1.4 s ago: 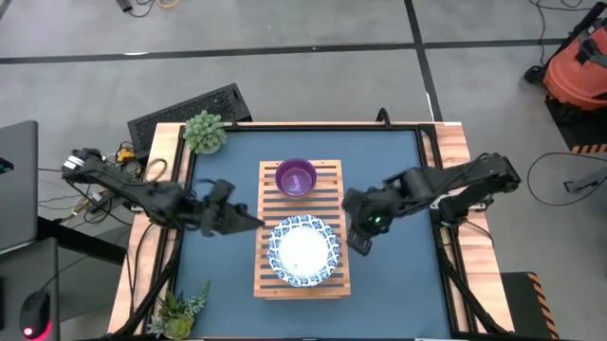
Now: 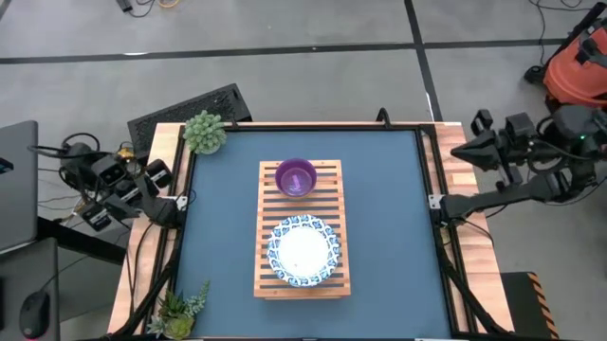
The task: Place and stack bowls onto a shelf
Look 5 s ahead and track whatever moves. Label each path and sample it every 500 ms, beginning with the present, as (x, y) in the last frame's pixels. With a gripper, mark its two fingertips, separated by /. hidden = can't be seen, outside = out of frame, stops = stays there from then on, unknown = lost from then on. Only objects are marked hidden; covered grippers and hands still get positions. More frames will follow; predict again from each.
robot's left gripper: (154, 207)/(142, 215) (165, 204)/(155, 212) (182, 215)/(173, 224) (209, 236)/(201, 242) (172, 263)/(163, 268) (192, 267)/(183, 272) (222, 248)/(216, 256) (231, 234)/(227, 243) stops
robot's right gripper: (447, 153)/(447, 151) (434, 172)/(433, 171) (434, 183)/(433, 181) (417, 190)/(416, 188) (399, 212)/(398, 210) (388, 218)/(387, 216) (383, 209)/(382, 208) (381, 202)/(381, 200) stops

